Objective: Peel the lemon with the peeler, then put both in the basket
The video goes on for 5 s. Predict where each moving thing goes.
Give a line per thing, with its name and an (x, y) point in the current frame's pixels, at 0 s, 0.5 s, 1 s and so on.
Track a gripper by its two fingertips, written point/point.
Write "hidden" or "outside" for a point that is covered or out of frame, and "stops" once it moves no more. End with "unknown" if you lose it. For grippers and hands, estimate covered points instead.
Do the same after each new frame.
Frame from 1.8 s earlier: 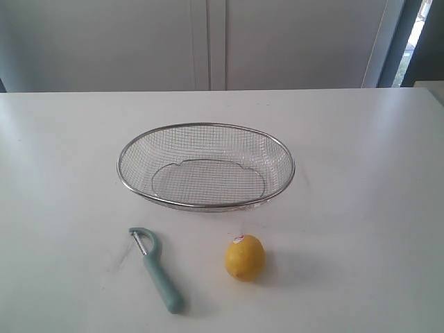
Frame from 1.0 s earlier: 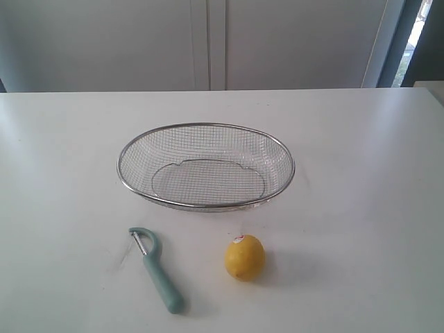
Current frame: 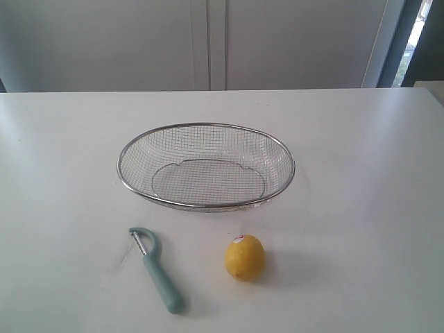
robot's right gripper: outside outside outside (397, 204)/(397, 204) (331, 185)/(331, 185) (246, 201)/(246, 201) (208, 215)/(208, 215) (180, 230)/(181, 230) (159, 251)/(159, 251) (145, 267)/(145, 267) (149, 267)/(151, 265)

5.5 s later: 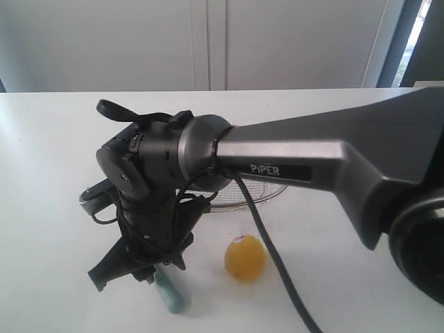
teal-handled peeler: (157, 271) (159, 270) (160, 268) (155, 261) (148, 252) (141, 244) (135, 232) (135, 218) (160, 198) (205, 185) (264, 178)
robot's right gripper: (145, 277)/(170, 259) (151, 286)/(176, 267) (156, 283)/(171, 272) (152, 274)/(168, 262) (152, 265)/(168, 254) (141, 262)/(158, 251) (133, 255)/(150, 245) (123, 234)/(143, 224) (151, 213)/(170, 205) (195, 200)/(212, 193) (251, 192)/(269, 188)

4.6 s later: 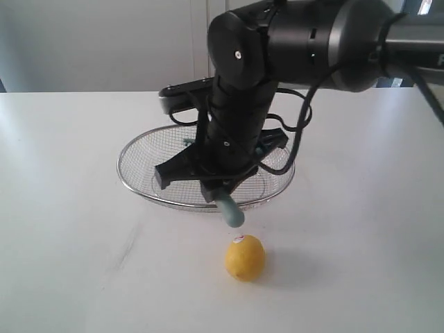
teal-handled peeler: (214, 183) (276, 177) (321, 183) (323, 187) (342, 187) stops
robot's right gripper: (205, 197)/(222, 191) (264, 190)/(281, 187) (306, 198)/(325, 195) (308, 201)/(327, 198) (329, 202)/(347, 198) stops

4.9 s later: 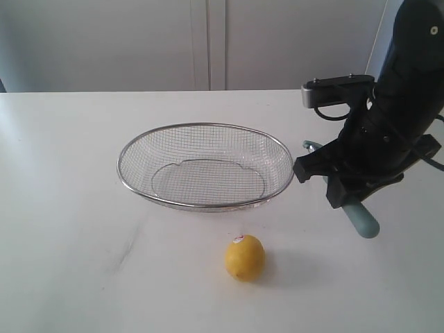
teal-handled peeler: (341, 189) (340, 191) (339, 193) (338, 194) (335, 194) (332, 194) (335, 195) (345, 192) stops
robot's left gripper: outside outside outside outside outside (71, 220)/(74, 221) (123, 216)/(126, 218) (186, 213)/(188, 215) (221, 225)/(223, 227) (221, 232)/(262, 255) (223, 237)/(271, 264)
robot's right gripper: (330, 204)/(348, 200) (330, 204)/(348, 200) (331, 205)/(349, 202) (326, 208)/(344, 204) (317, 210)/(334, 206) (320, 209)/(337, 204) (322, 211)/(338, 205) (339, 206)/(354, 200) stops

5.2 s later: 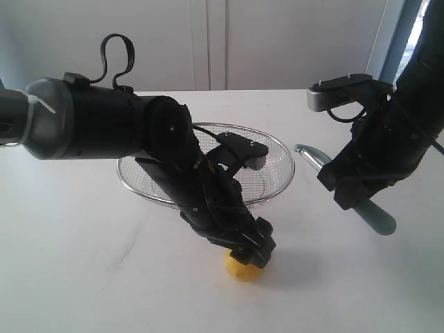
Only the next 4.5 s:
teal-handled peeler: (347, 190) (347, 190) (347, 190) (346, 189) (345, 189) (345, 189) (344, 188) (338, 188) (320, 185) (287, 181)
yellow lemon: (245, 258) (245, 258) (244, 258) (242, 258) (242, 253) (243, 237) (244, 208) (227, 181) (208, 129) (193, 99)
robot's left gripper: (225, 236)/(273, 262) (225, 232)/(279, 260) (224, 245)/(276, 272) (223, 253)/(274, 280) (229, 259)/(266, 279) (228, 242)/(267, 263) (227, 206)/(265, 232) (209, 185)/(241, 205) (203, 135)/(226, 142) (192, 106)/(205, 107)
robot's right gripper: (338, 205)/(353, 199) (338, 205)/(353, 199) (338, 205)/(353, 198) (338, 204)/(352, 198) (338, 204)/(352, 197) (337, 204)/(352, 197) (337, 203)/(352, 196) (329, 203)/(344, 197) (314, 200)/(329, 196) (274, 192)/(289, 193)

